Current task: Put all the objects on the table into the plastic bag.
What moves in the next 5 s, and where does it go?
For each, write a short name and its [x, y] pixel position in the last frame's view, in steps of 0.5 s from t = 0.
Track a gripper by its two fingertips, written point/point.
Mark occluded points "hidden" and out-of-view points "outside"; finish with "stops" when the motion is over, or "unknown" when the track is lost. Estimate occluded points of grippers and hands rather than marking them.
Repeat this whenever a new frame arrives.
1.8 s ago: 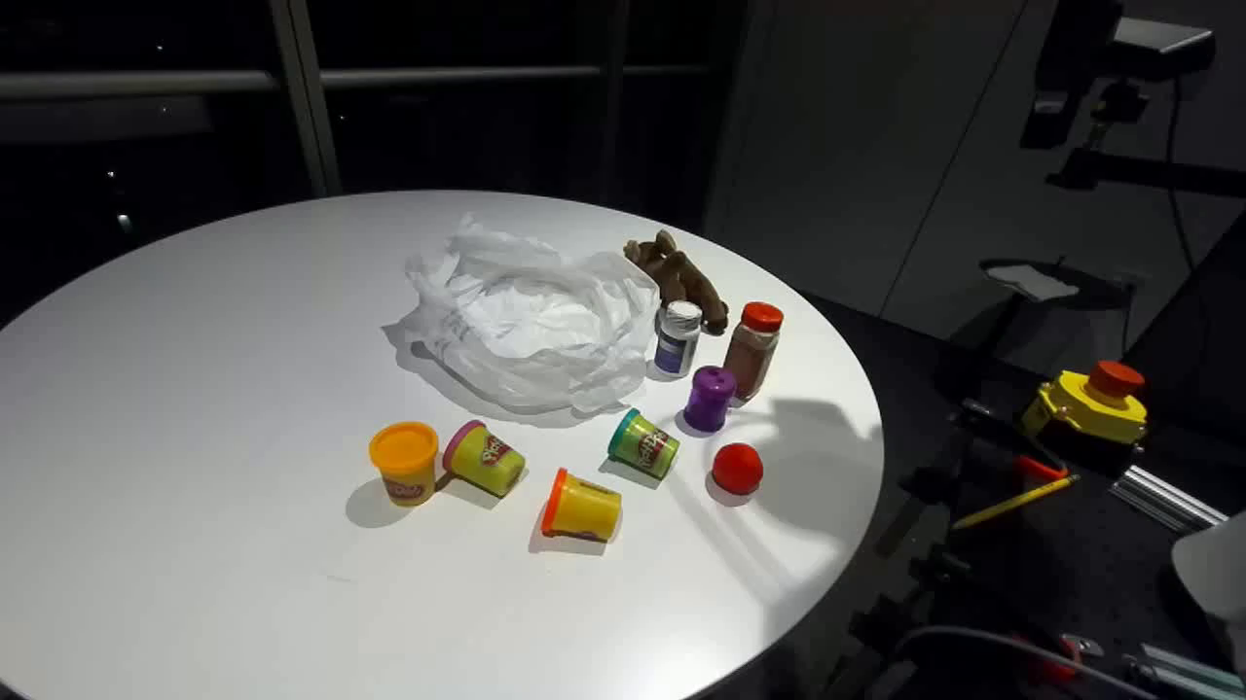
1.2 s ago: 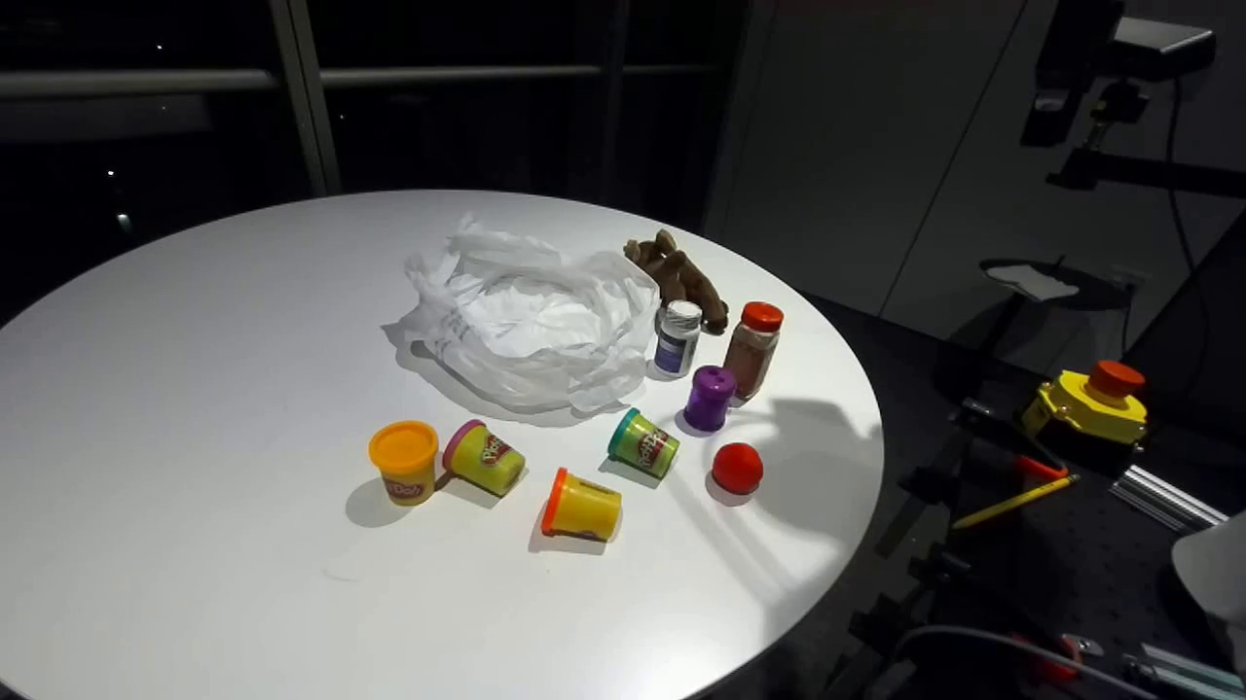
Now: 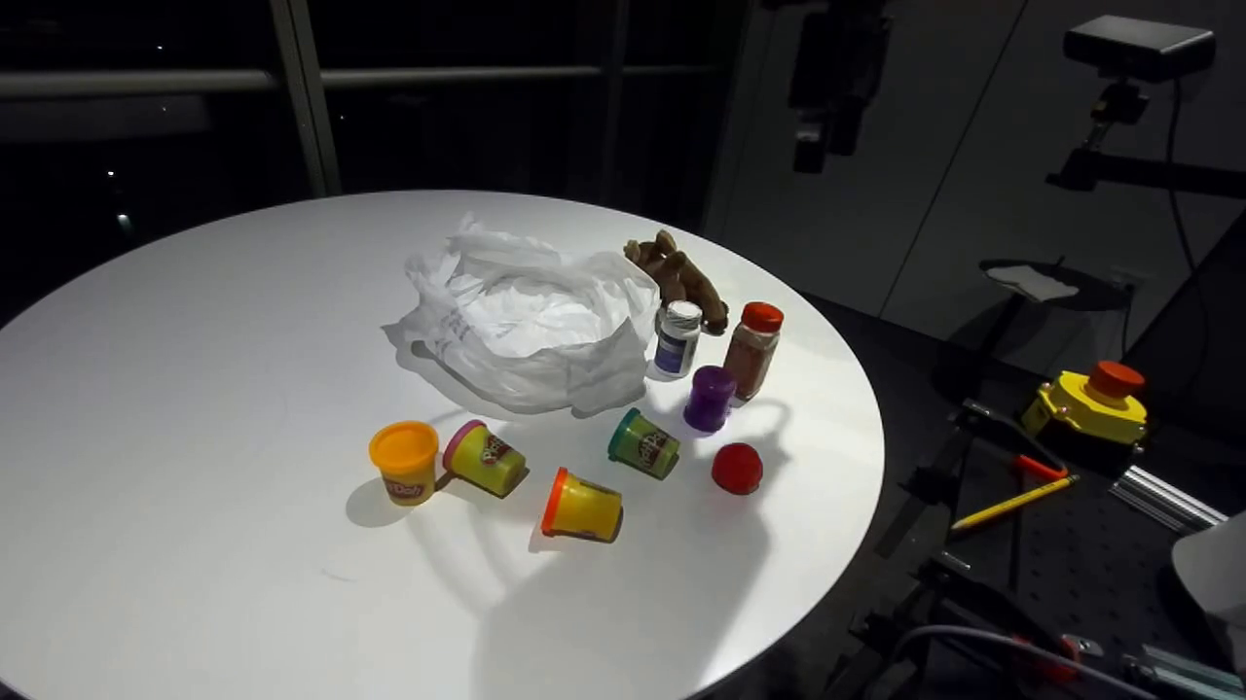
Play-Doh tub with light orange lid: [405, 463] [405, 463] [405, 463] [405, 463] [411, 462] [417, 461] [417, 460] [418, 459] [413, 443] [387, 303] [478, 215]
gripper: [841, 153]/[811, 171] [651, 242]/[613, 270] [533, 311]/[487, 350] [464, 354]/[414, 409] [424, 375]/[371, 444] [441, 386]/[392, 457] [430, 418]/[377, 494] [435, 421]/[392, 480] [423, 423]/[395, 461] [397, 290]/[362, 322] [492, 175]/[462, 194]

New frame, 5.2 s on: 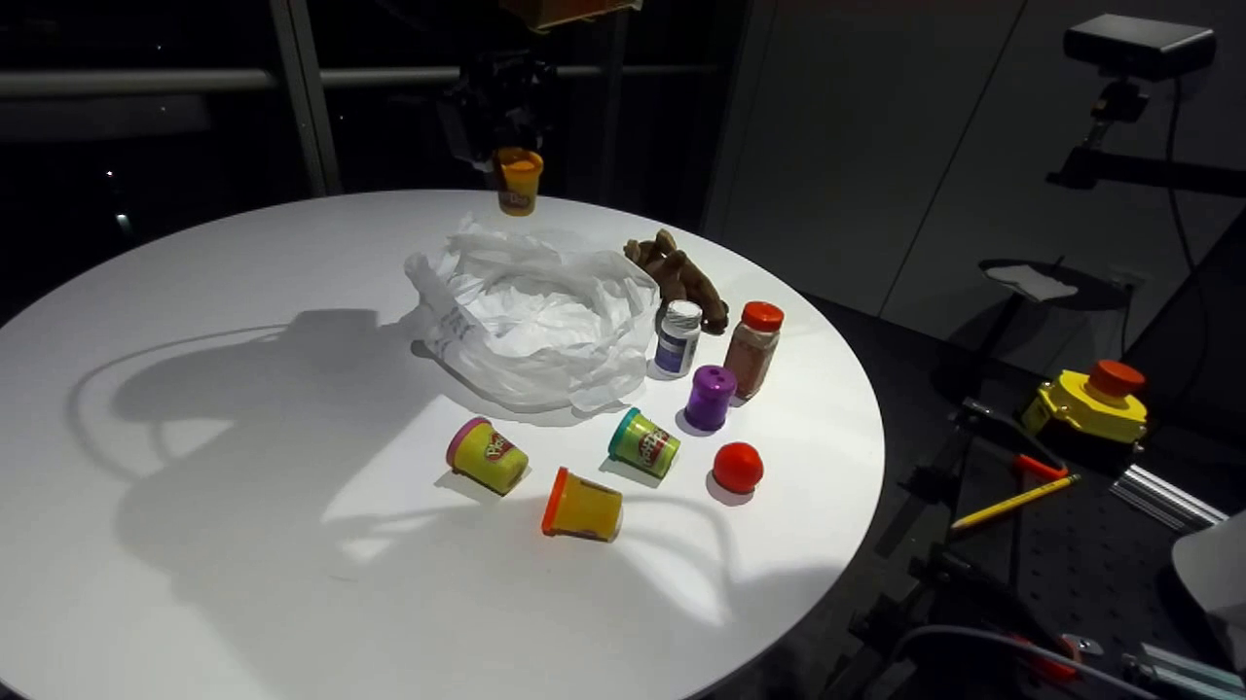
Play-Doh tub with light orange lid: [518, 181] [535, 216] [547, 251] [534, 280] [528, 290] [528, 290] [528, 290] [528, 290] [528, 290] hidden hidden
gripper: [529, 174]/[501, 190] [570, 229]/[548, 240] [556, 241]/[534, 253] [543, 287]/[522, 300] [530, 263]/[494, 285] [480, 301]/[431, 339] [432, 326]/[374, 385] [478, 330]/[418, 391] [526, 369]/[466, 426] [536, 408]/[482, 464] [532, 434]/[485, 493]

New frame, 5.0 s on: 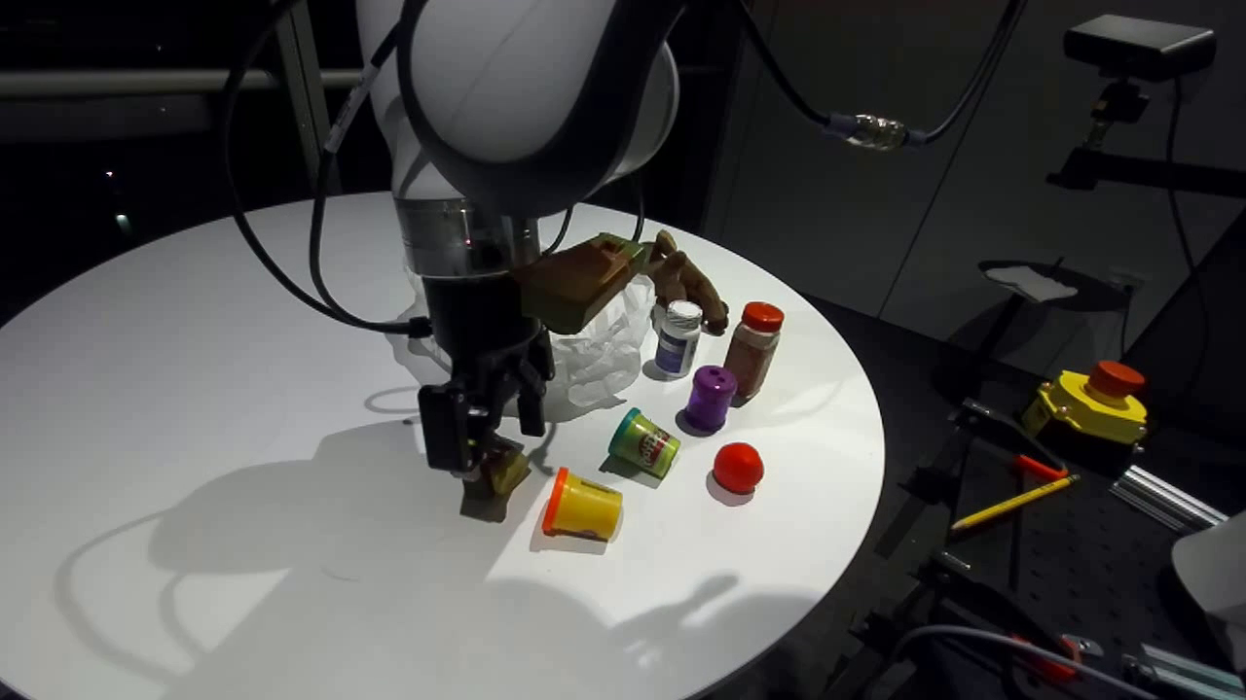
Play-Doh tub with magenta lid: [487, 461] [481, 464] [479, 457] [427, 334] [477, 283] [553, 250] [560, 251] [551, 262] [558, 281] [557, 298] [557, 301]
gripper: [532, 434]/[485, 493] [493, 441]/[470, 471] [490, 434]/[470, 461] [440, 334]/[415, 361] [510, 195]/[486, 210] [577, 219]/[558, 230] [580, 261]/[562, 269] [566, 260]/[548, 264] [573, 278]/[557, 283] [570, 257]/[541, 268] [569, 239]/[532, 250]

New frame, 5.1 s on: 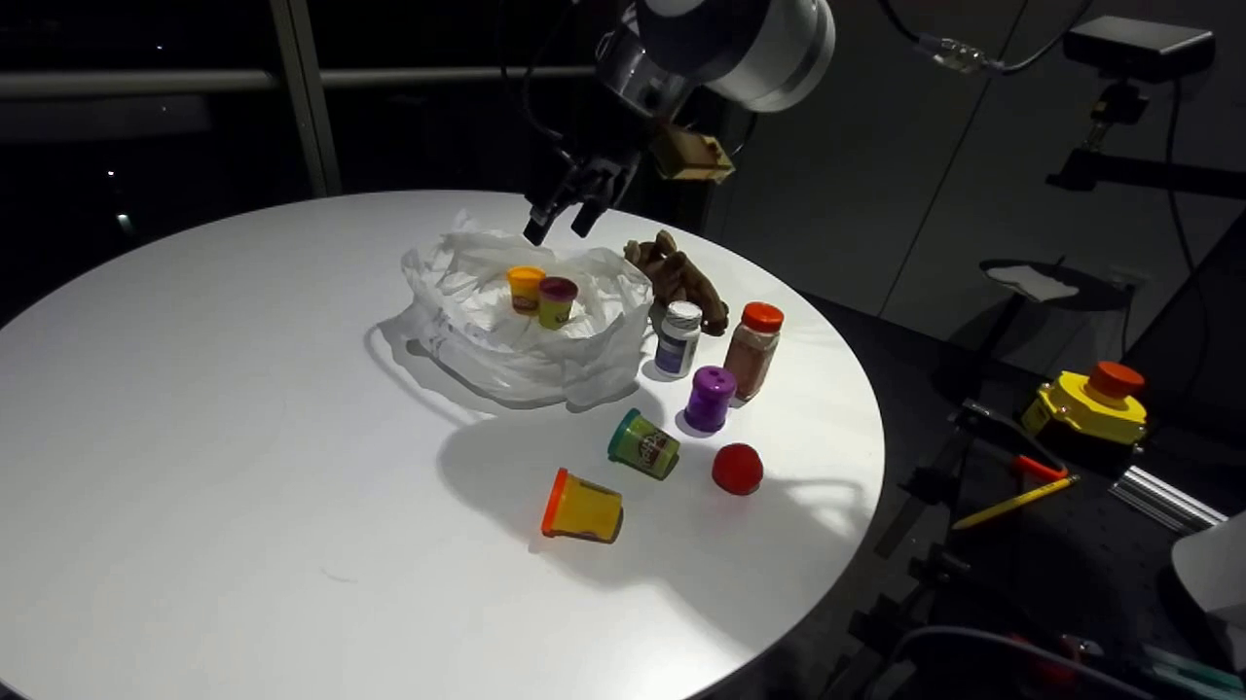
Play-Doh tub with teal lid: [642, 443] [642, 443] [642, 443] [642, 444] [642, 445] [637, 433] [628, 412] [619, 391] [562, 326] [496, 260] [469, 266]
gripper: [575, 232]/[533, 240] [608, 218]/[541, 223] [678, 319]/[616, 346] [705, 371]/[663, 415] [675, 381]/[655, 429] [658, 399]/[646, 449] [648, 420]/[643, 446] [633, 401]/[627, 423] [553, 275]/[538, 289] [500, 241]/[479, 248] [484, 329]/[463, 340]

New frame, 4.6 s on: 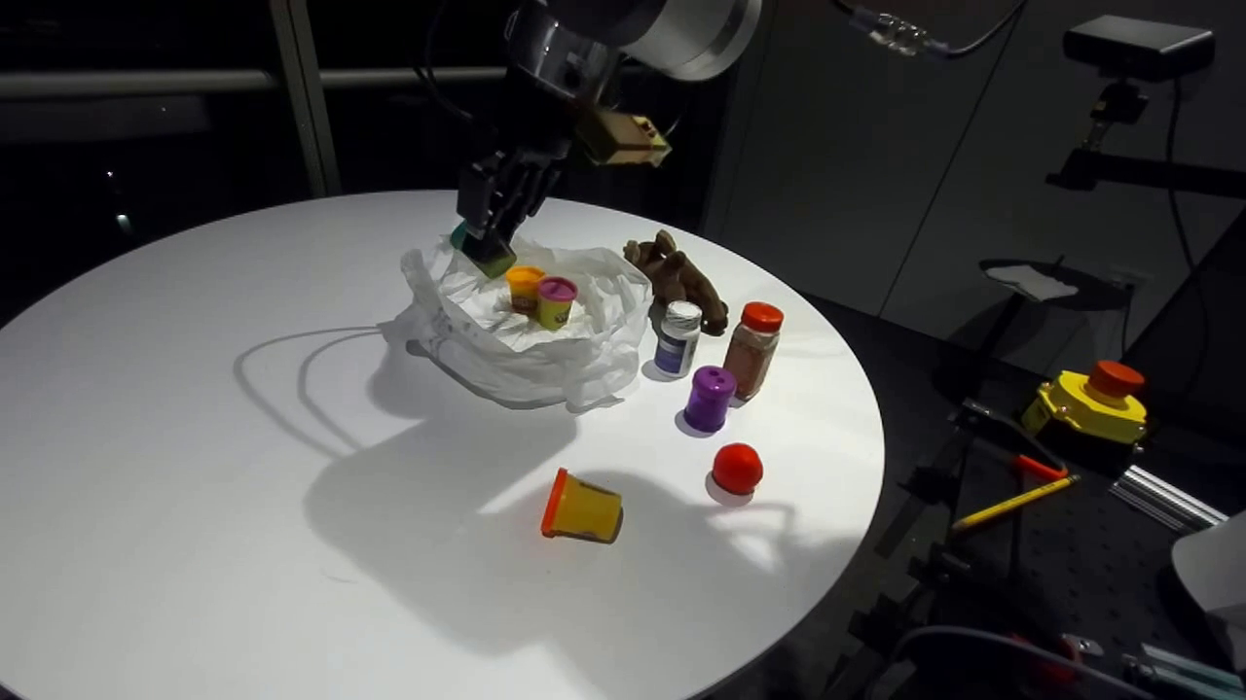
Play-Doh tub with teal lid: [483, 247] [465, 271] [448, 287] [447, 295] stops
Play-Doh tub with red-orange lid: [582, 506] [582, 506] [582, 506] [582, 506] [582, 506] [582, 506] [582, 506] [582, 506] [582, 507] [582, 507] [563, 481]
gripper: [495, 247]/[473, 254] [480, 333]/[460, 344] [451, 286]/[432, 299] [481, 253]/[454, 272] [517, 218]/[480, 241] [587, 258]/[536, 283] [627, 327]/[568, 370] [636, 435]/[603, 496] [628, 466]/[612, 536] [587, 462]/[581, 533] [564, 486]/[561, 528]

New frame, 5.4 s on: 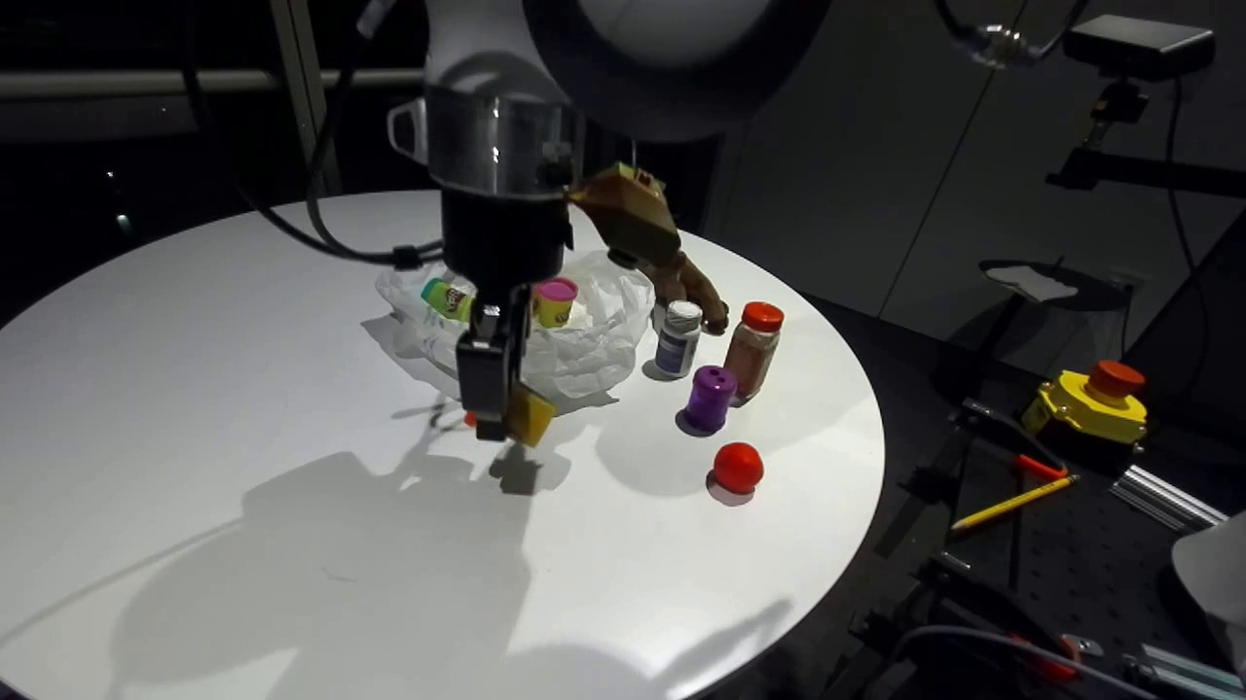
Play-Doh tub with red-orange lid: [510, 408] [461, 237] [486, 275] [496, 311] [469, 310] [453, 318] stops
gripper: [504, 396]/[493, 433] [454, 221]/[431, 242] [526, 272]/[506, 287] [495, 309]/[473, 322] [475, 305]/[455, 322] [465, 288]/[435, 321] [498, 276]/[462, 311] [572, 243]/[517, 276] [686, 254]/[622, 280] [757, 313]/[702, 340] [811, 376]/[766, 415]

